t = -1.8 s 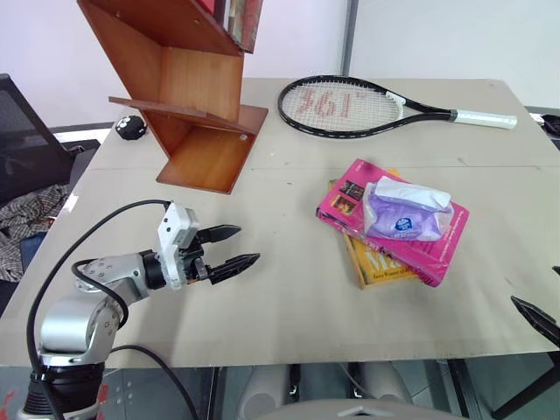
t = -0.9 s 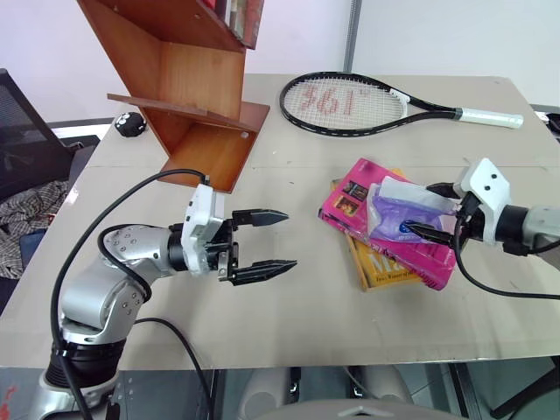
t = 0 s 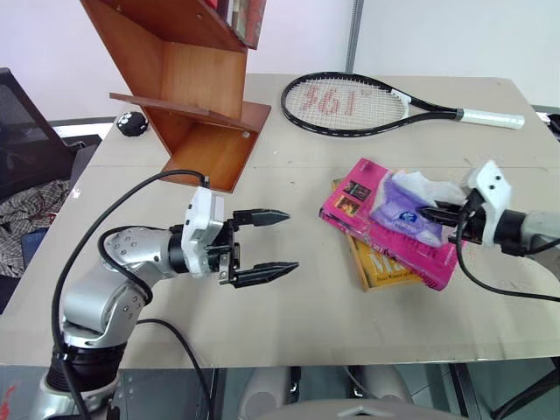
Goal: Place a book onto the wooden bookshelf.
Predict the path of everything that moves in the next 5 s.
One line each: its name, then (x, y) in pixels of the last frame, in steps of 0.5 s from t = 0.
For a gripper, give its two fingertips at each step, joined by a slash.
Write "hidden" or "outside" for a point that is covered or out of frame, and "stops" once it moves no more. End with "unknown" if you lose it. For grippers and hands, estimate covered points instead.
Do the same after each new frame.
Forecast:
purple tissue pack: (415, 207) (552, 210) (550, 222) (550, 223) stops
pink book: (395, 223) (388, 220) (391, 220) (393, 220) (394, 220) (390, 220) (379, 227) (376, 226) (353, 218) stops
left gripper: (291, 216)/(299, 263) (316, 192)/(326, 242) (311, 201)/(322, 249) (304, 206)/(316, 252) (300, 208)/(312, 252) (304, 205)/(316, 248) (304, 202)/(318, 245) (306, 201)/(320, 243) (307, 200)/(320, 243) (306, 225)/(312, 256) (305, 250)/(304, 269)
right gripper: (433, 203)/(417, 210) (558, 208)/(549, 213) (526, 209)/(514, 211) (489, 227)/(467, 233) (459, 242)/(429, 251) (453, 241)/(424, 248) (445, 239)/(437, 241) (443, 234)/(435, 236) (418, 223)/(409, 226) (438, 227)/(425, 249) (458, 231)/(441, 273)

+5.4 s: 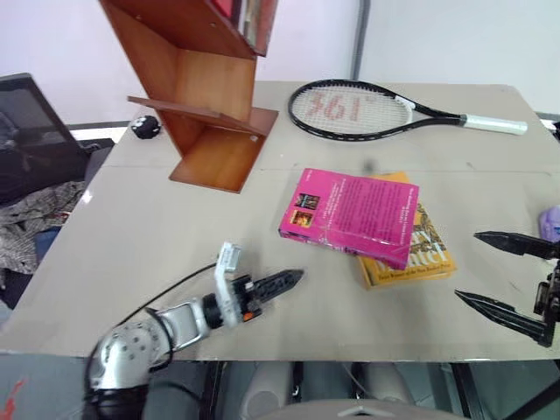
pink book: (350, 216) (357, 218) (358, 210) (354, 159) (376, 67) (316, 38) (236, 46) (208, 65) (189, 88) (180, 91) (182, 91)
left gripper: (304, 270)/(297, 279) (333, 231)/(324, 251) (342, 208)/(335, 227) (336, 174)/(328, 180) (339, 93)/(326, 74) (283, 50)/(278, 20) (227, 55)/(229, 25) (212, 83)/(215, 44) (209, 120)/(209, 66) (236, 141)/(243, 124) (269, 215)/(287, 252)
right gripper: (473, 234)/(454, 291) (477, 235)/(455, 292) (485, 233)/(460, 290) (474, 220)/(445, 272) (456, 191)/(424, 238) (441, 173)/(410, 217) (447, 156)/(413, 203) (456, 150)/(419, 199) (460, 150)/(423, 199) (464, 167)/(429, 212) (484, 211)/(451, 247)

